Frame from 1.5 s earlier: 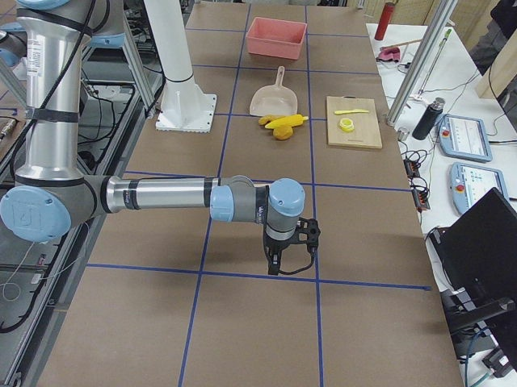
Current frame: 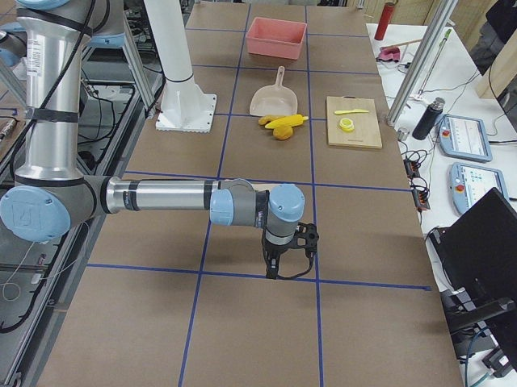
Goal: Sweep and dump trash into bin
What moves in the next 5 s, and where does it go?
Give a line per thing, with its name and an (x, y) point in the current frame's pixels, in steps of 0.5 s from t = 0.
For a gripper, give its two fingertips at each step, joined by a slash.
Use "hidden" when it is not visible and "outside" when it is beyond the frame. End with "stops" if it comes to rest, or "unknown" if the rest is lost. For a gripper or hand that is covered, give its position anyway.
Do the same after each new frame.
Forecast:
beige hand brush with black bristles: hidden hidden hidden hidden hidden hidden (266, 189) (266, 189) (266, 188) (270, 184) (274, 179)
robot's left gripper: outside outside outside outside outside outside outside outside (291, 2)/(287, 8) (297, 20)/(287, 24) (291, 42)/(276, 44)
robot's right gripper: (272, 246)/(270, 274) (275, 246)/(274, 273) (283, 238)/(283, 265) (290, 204)/(289, 229) (271, 163)/(271, 183) (252, 169)/(252, 189) (247, 178)/(246, 197) (243, 179)/(242, 198) (239, 183)/(238, 194) (239, 185)/(238, 190) (244, 177)/(244, 183)

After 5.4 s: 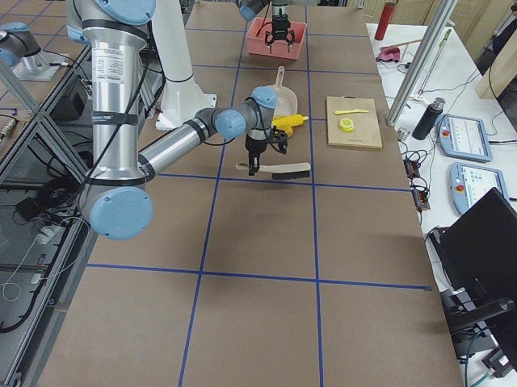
beige hand brush with black bristles: (279, 170) (276, 157) (274, 148) (273, 142) (272, 133) (272, 120) (274, 108) (273, 101) (276, 102) (281, 108) (286, 113)
yellow corn cob: (287, 122) (287, 122) (287, 122) (287, 122) (287, 119) (290, 113) (294, 103) stops
yellow-brown potato: (283, 132) (283, 132) (283, 132) (283, 132) (280, 125) (276, 113) (277, 102) (279, 97) stops
tan ginger root: (269, 119) (269, 119) (269, 119) (269, 119) (267, 116) (264, 109) (264, 104) stops
robot's left gripper: (288, 55)/(272, 56) (289, 67)/(273, 67) (290, 70)/(273, 70) (290, 71)/(274, 71) (290, 72)/(274, 72) (290, 73)/(274, 73) (291, 73)/(275, 73) (290, 74)/(275, 74) (287, 74)/(274, 74) stops
robot's right gripper: (251, 170)/(251, 175) (250, 159)/(251, 162) (249, 147)/(250, 150) (252, 143)/(252, 146) (247, 133)/(247, 136) (248, 119)/(249, 122) (250, 104)/(251, 108) (248, 95)/(248, 99) (245, 85)/(245, 89) (253, 90)/(253, 94) (261, 115)/(262, 119)

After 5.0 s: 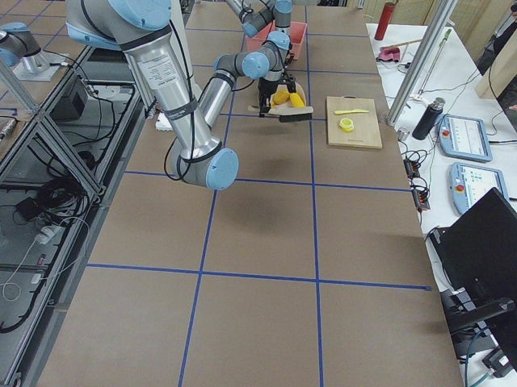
beige hand brush with black bristles: (286, 113) (287, 118) (288, 123) (296, 123) (306, 133) (309, 149) (308, 169) (307, 188) (292, 201) (276, 209) (273, 214)
beige dustpan: (282, 94) (282, 94) (281, 94) (282, 92) (282, 89) (283, 69) (286, 41) (288, 12) (281, 5) (273, 7) (271, 6)
yellow corn cob: (296, 100) (296, 101) (296, 102) (296, 101) hidden hidden hidden (301, 6) (293, 8) (283, 10) (282, 7)
yellow-brown potato: (280, 97) (281, 97) (282, 97) (282, 96) hidden hidden hidden (282, 5) (273, 7) (264, 8) (263, 6)
tan ginger root: (267, 103) (267, 103) (267, 102) (267, 101) (271, 101) (276, 82) (281, 53) (286, 23) (280, 16) (272, 18) (269, 17)
robot's left gripper: (283, 75)/(277, 75) (283, 74)/(277, 74) (282, 74)/(276, 74) (282, 74)/(276, 74) (282, 73)/(276, 73) (283, 64)/(277, 64) (285, 35)/(279, 35) (277, 7)/(272, 8) outside (253, 1)/(249, 2) outside
robot's right gripper: (260, 114)/(261, 118) (264, 123)/(265, 126) (264, 126)/(265, 130) (272, 125)/(274, 128) (280, 134)/(281, 138) (286, 156)/(287, 160) (281, 184)/(282, 189) (277, 190)/(277, 196) (263, 200)/(263, 206) (245, 209)/(245, 215) (241, 214)/(241, 220)

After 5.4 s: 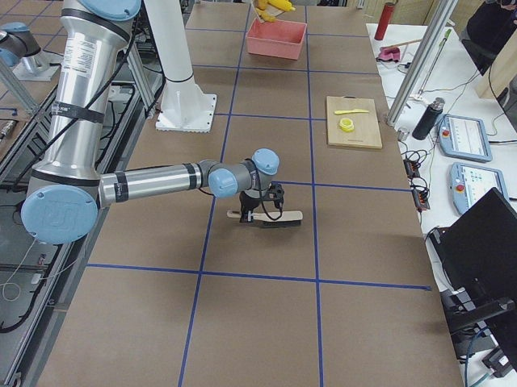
beige dustpan: (269, 5) (266, 7) (264, 10) (266, 13) (267, 17) (269, 29) (275, 57) (277, 79) (275, 86) (274, 89) (273, 93)
yellow corn cob: (280, 4) (280, 19) (279, 31) (279, 31) (279, 31) (279, 31) (279, 31) hidden hidden hidden hidden
robot's left gripper: outside outside outside outside outside (270, 15)/(265, 14) (278, 44)/(272, 44) (282, 65)/(276, 65) (278, 73)/(273, 73) stops
robot's right gripper: (242, 216)/(242, 222) (240, 216)/(241, 225) (241, 209)/(243, 226) (273, 196)/(276, 217) (302, 211)/(308, 234) (301, 228)/(304, 256) (298, 233)/(299, 261) stops

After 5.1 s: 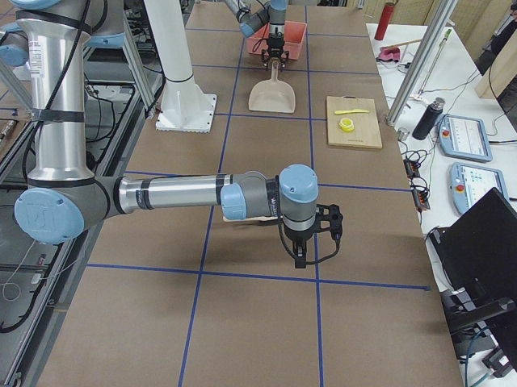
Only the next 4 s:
robot's left gripper: (281, 74)/(268, 73) (290, 61)/(273, 61) (298, 37)/(284, 39) (292, 5)/(284, 11) outside outside outside outside outside

